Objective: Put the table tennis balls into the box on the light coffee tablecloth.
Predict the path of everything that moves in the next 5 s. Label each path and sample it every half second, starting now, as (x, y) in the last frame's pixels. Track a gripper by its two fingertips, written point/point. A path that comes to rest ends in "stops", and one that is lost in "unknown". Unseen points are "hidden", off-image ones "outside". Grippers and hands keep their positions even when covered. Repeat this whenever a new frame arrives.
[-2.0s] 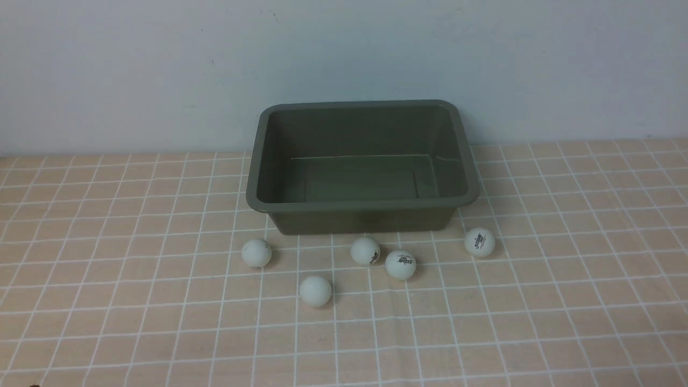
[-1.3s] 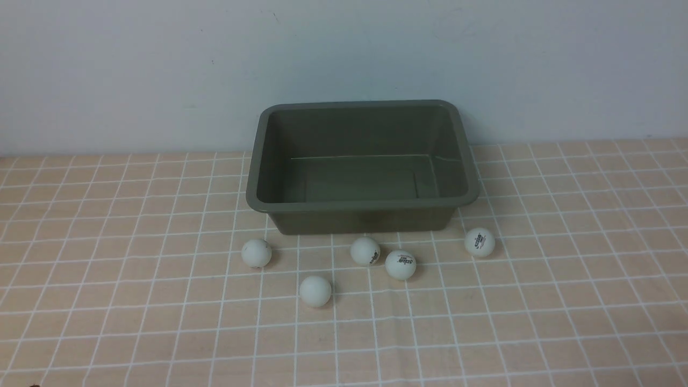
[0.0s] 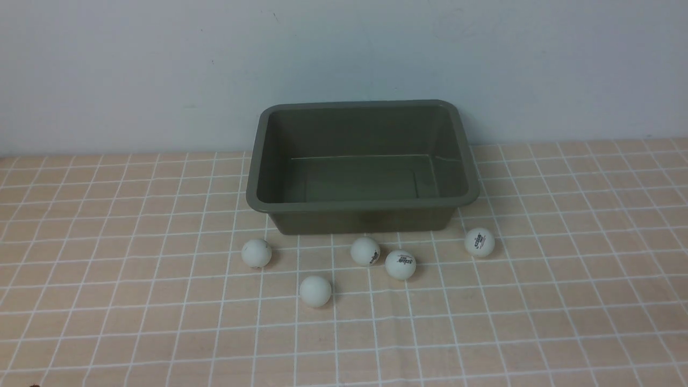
robot's left gripper: outside outside outside (15, 354)/(33, 341) (51, 310)/(85, 315) (130, 243)/(162, 260) (204, 223)/(232, 236) (234, 235)/(260, 252) (253, 235)/(276, 255) (255, 242)/(276, 262) (240, 261)/(258, 278)

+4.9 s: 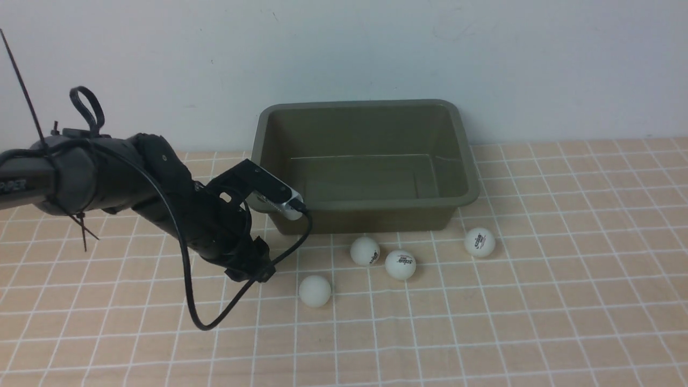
white table tennis ball: hidden hidden hidden (323, 203) (351, 209) hidden hidden hidden (391, 207) (379, 207) (375, 207)
white table tennis ball: (315, 290) (315, 290) (315, 290) (315, 290) (315, 290) hidden hidden hidden (355, 214) (342, 206) (333, 182)
robot's left gripper: (251, 257)/(269, 273) (205, 234)/(229, 249) (264, 166)/(284, 180) (263, 134)/(297, 144) (222, 167)/(244, 169) (286, 308)/(310, 321) (293, 280)/(325, 294) (303, 285)/(329, 298) (319, 264)/(342, 276) (312, 151)/(335, 159) (310, 135)/(344, 147)

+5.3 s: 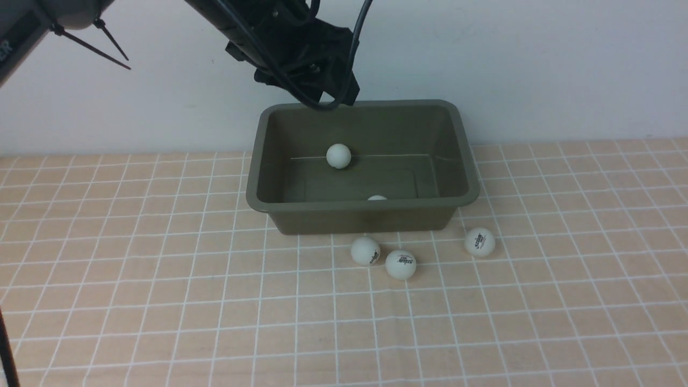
robot's left gripper: (323, 95)/(354, 97) (302, 275)/(322, 281) (347, 265)/(368, 266) (355, 253)/(379, 251) (351, 237)/(382, 238) (353, 247)/(383, 249) (353, 245)/(379, 247) (356, 249)/(377, 252) (369, 248)/(369, 248) (366, 257)/(371, 258) (350, 252)/(389, 259)

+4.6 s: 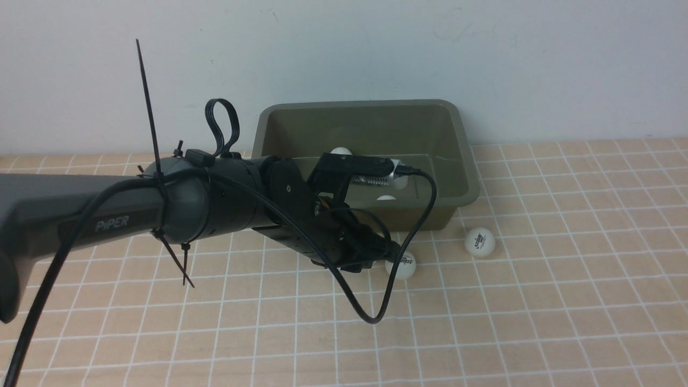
robot's left gripper: (362, 259)/(375, 261) (351, 241)/(390, 249) (352, 233)/(391, 239) (349, 249)/(388, 254) (349, 238)/(387, 243) (347, 250)/(385, 255) (353, 252)/(379, 256) (360, 238)/(387, 246) (342, 182)/(369, 190) (336, 160)/(360, 171) (344, 128)/(371, 135)

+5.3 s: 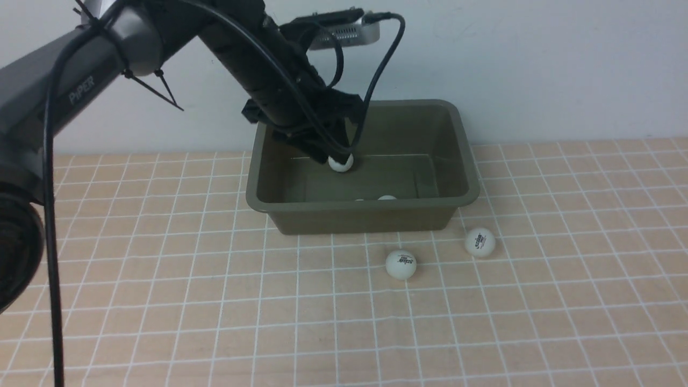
white table tennis ball with logo: (360, 211) hidden hidden (330, 210) hidden hidden (327, 210) (332, 210) (329, 210) stops
robot's left gripper: (329, 158)/(347, 159) (354, 345)/(371, 355) (286, 282)/(301, 298) (200, 201)/(221, 217) (212, 201)/(234, 216) (212, 203)/(234, 218) (212, 204)/(234, 219) (212, 204)/(234, 219) (212, 204)/(234, 219) (212, 203)/(234, 218) (217, 197)/(239, 212)
robot's right gripper: outside outside outside (644, 384)/(661, 364) (574, 223)/(588, 215) (497, 224)/(521, 208) (485, 237)/(508, 222) (470, 246)/(493, 233) (467, 241)/(485, 231) (520, 208)/(540, 196) (423, 142)/(440, 133)

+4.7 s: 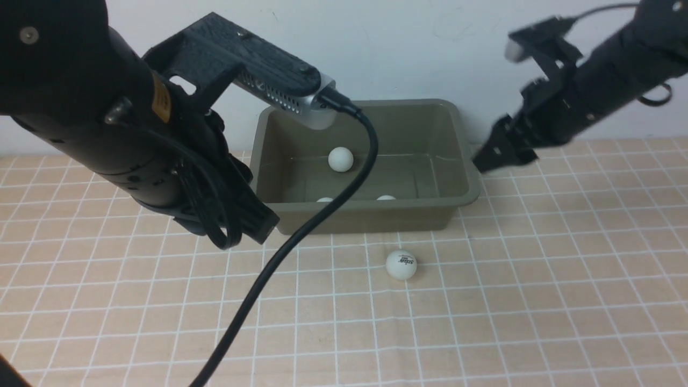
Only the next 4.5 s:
white table tennis ball with logo: (401, 264) (401, 264) (401, 264) (401, 264) (401, 264) (401, 264) hidden hidden hidden (451, 171)
robot's left gripper: (215, 199)/(237, 214) (217, 196)/(239, 211) (218, 195)/(240, 210) (226, 186)/(248, 200) stops
robot's right gripper: (478, 164)/(497, 153) (416, 153)/(435, 144) (453, 93)/(484, 74) (540, 31)/(576, 25) (486, 239)/(516, 233) (412, 278)/(443, 267) (385, 255)/(419, 243) (384, 266)/(416, 254) (391, 268)/(413, 259) (453, 206)/(478, 187)

